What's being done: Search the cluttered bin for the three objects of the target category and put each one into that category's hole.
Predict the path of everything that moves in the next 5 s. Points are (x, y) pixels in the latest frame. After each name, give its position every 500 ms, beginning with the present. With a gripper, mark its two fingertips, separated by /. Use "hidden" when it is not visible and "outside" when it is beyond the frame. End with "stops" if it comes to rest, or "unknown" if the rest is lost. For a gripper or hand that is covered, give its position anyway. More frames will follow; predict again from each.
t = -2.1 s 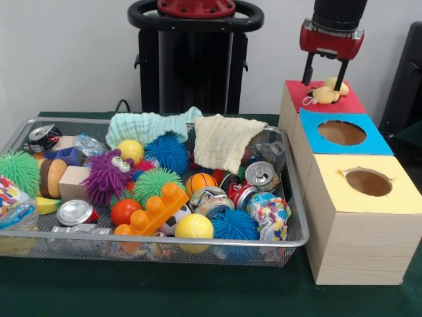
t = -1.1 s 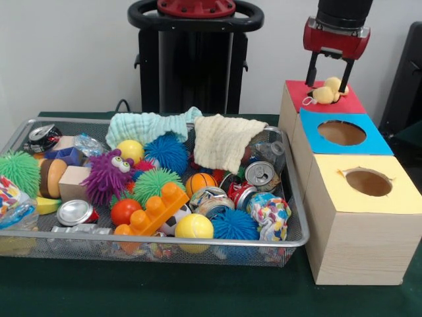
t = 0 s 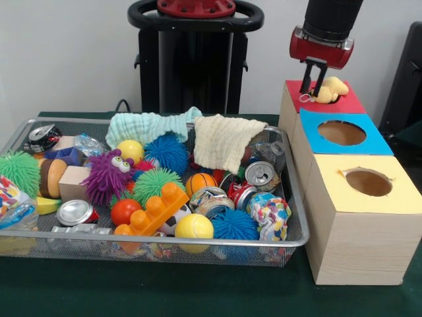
gripper: (305, 94)/(303, 93) (304, 94)/(304, 94) (303, 93)/(303, 93) (292, 93)/(292, 93) (294, 60)/(294, 60) (298, 44)/(298, 44) (288, 104)/(288, 104) (284, 134)/(284, 134) (335, 126)/(335, 126) (346, 141)/(346, 141) (336, 149)/(336, 149)

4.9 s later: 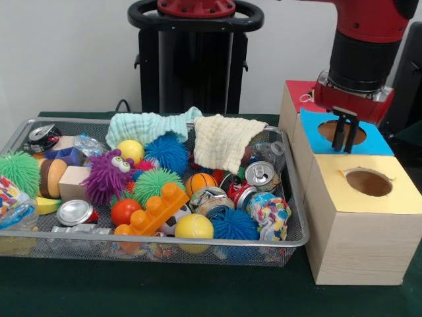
gripper: (335, 149)/(335, 149) (338, 146)/(338, 146) (350, 145)/(350, 145) (349, 145)/(349, 145) (350, 145)/(350, 145) (350, 122)/(350, 122) (358, 70)/(358, 70) (363, 55)/(363, 55) (362, 57)/(362, 57) (341, 51)/(341, 51) (308, 50)/(308, 50)

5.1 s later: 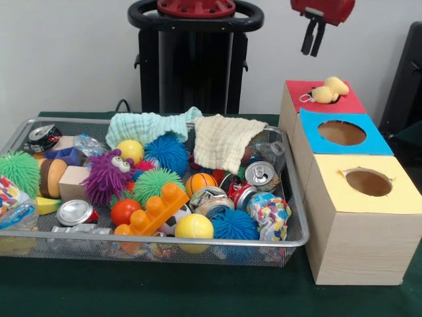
gripper: (303, 53)/(303, 53) (284, 69)/(284, 69) (279, 75)/(279, 75) (271, 67)/(271, 67) (270, 60)/(270, 60) (276, 57)/(276, 57) (282, 51)/(282, 51) (300, 54)/(300, 54) (316, 50)/(316, 50) (333, 46)/(333, 46) (349, 58)/(349, 58)

